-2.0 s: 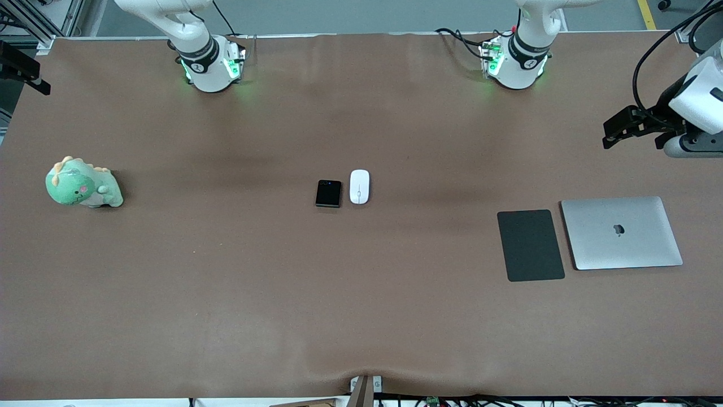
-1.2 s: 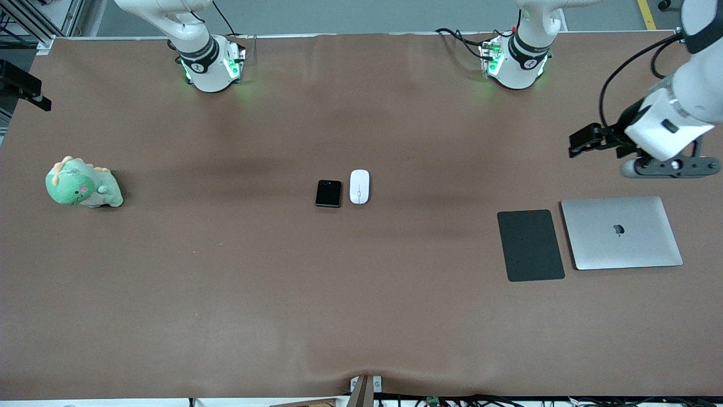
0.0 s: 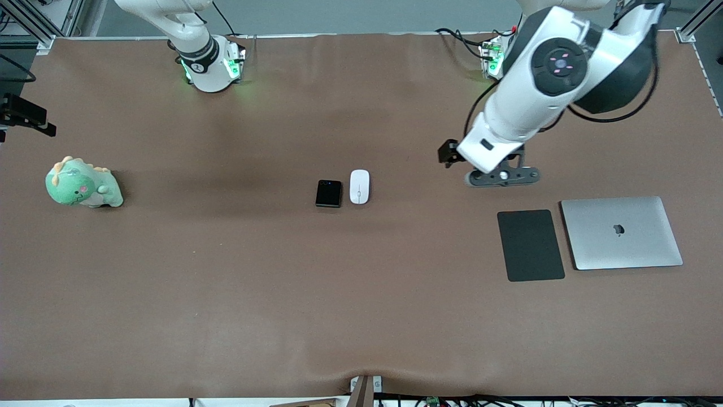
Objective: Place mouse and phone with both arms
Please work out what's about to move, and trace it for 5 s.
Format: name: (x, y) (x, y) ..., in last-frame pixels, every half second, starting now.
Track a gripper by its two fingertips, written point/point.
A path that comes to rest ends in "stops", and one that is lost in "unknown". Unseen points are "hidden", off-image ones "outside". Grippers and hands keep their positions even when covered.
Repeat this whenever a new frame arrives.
white computer mouse: (359, 187) (359, 187) (359, 187) (359, 187) (359, 187) (362, 189) (365, 192) (369, 195) (401, 201) hidden hidden
robot's left gripper: (445, 165)/(484, 163) (385, 170)/(421, 169) (346, 177)/(377, 177) (340, 184)/(369, 185) (345, 187)/(373, 187) (347, 187)/(374, 187) (351, 191)/(369, 190) (356, 196)/(376, 194) (384, 202)/(407, 196) (437, 219)/(461, 214) (489, 229)/(514, 228)
robot's right gripper: (7, 138)/(54, 133) (13, 153)/(57, 149) (38, 174)/(77, 172) (59, 188)/(94, 185) (118, 202)/(150, 197) (169, 198)/(200, 192) (206, 199)/(236, 192) (248, 196)/(278, 190) (292, 195)/(321, 192) (310, 196)/(337, 196) (317, 195)/(344, 195)

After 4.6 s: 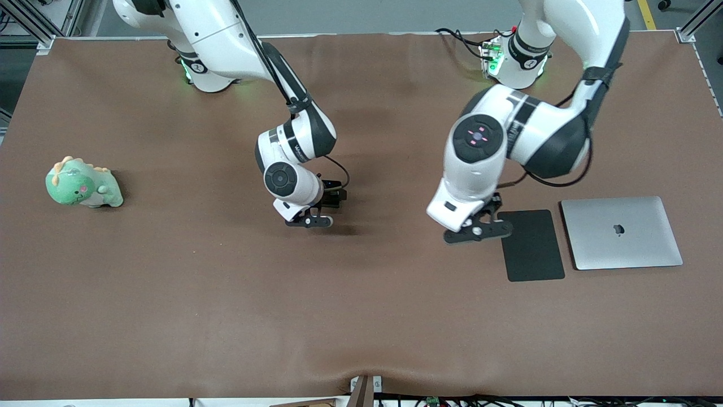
white computer mouse: hidden hidden (530, 229) (527, 237) (533, 245) (534, 254) stops
small black phone: (329, 193) (329, 193) (312, 199) (261, 208) (206, 208) (175, 205) stops
robot's left gripper: (449, 222)/(474, 218) (499, 230)/(524, 230) (524, 238)/(547, 239) (512, 239)/(533, 240) (521, 250)/(541, 251) (524, 259)/(544, 260) (519, 260)/(551, 261) (531, 262)/(565, 263) (548, 244)/(586, 243) (570, 215)/(613, 215) (597, 174)/(642, 173)
robot's right gripper: (312, 197)/(339, 196) (317, 194)/(344, 195) (312, 200)/(335, 201) (249, 211)/(273, 212) (191, 209)/(215, 208) (158, 209)/(181, 206) (156, 204)/(178, 201) (160, 202)/(185, 200) (141, 231)/(170, 227) (102, 255)/(136, 250) (44, 275)/(92, 262)

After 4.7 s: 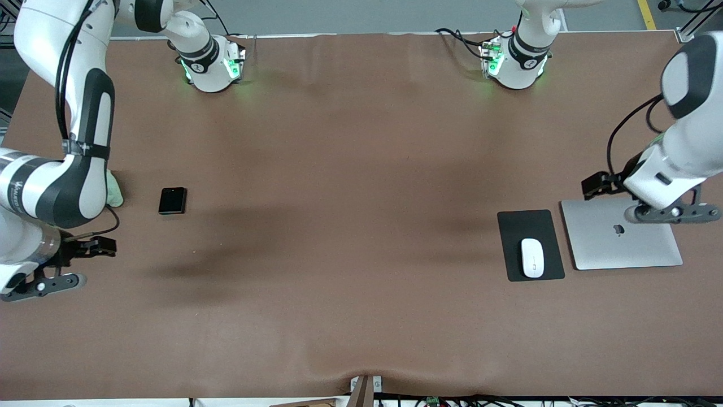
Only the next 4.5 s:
robot's left gripper: (588, 196)/(632, 196) (599, 154)/(646, 153) (617, 126)/(666, 131) (617, 122)/(667, 126) (611, 134)/(660, 135) (612, 142)/(661, 144) (611, 142)/(661, 144) (610, 147)/(658, 148) stops
robot's right gripper: (70, 263)/(111, 254) (38, 270)/(87, 255) (11, 245)/(61, 230) (14, 210)/(64, 196) (29, 173)/(72, 159) (43, 141)/(87, 130) (24, 145)/(73, 135) stops

